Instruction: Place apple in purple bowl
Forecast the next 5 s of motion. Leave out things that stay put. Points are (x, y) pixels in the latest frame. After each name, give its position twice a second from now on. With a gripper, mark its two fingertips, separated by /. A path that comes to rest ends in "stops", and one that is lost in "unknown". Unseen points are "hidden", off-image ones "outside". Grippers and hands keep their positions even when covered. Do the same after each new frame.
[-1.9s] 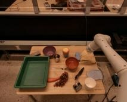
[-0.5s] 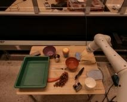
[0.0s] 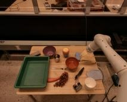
robot's right gripper: (88, 51)/(81, 57) (88, 51)/(81, 57) (87, 48)/(80, 54) (85, 43)/(78, 50) (84, 43)/(78, 51) (73, 45)/(69, 54) (68, 45)/(65, 55) (68, 44)/(64, 53) (69, 43)/(63, 52) (69, 44)/(62, 52) (70, 44)/(62, 52)

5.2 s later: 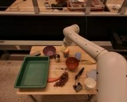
robot's right gripper: (70, 44)/(62, 52) (69, 45)/(61, 53) (70, 45)/(61, 52) (70, 46)/(61, 51) (71, 46)/(62, 52) (70, 47)/(61, 52) (69, 47)/(61, 53) (69, 47)/(61, 53) (70, 48)/(61, 54) (68, 50)/(63, 53) (67, 50)/(64, 52)

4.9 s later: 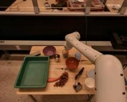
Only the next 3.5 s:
red-yellow apple: (65, 51) (65, 48) (63, 46) (63, 46) (55, 49) (53, 50) (51, 51) (50, 52)
robot's right gripper: (67, 50)/(64, 53) (67, 48)/(64, 50) (65, 46)/(62, 48) (64, 46)/(61, 48) (56, 48)/(54, 51) (53, 49)/(48, 54) (53, 48)/(48, 55) (54, 47)/(48, 54)

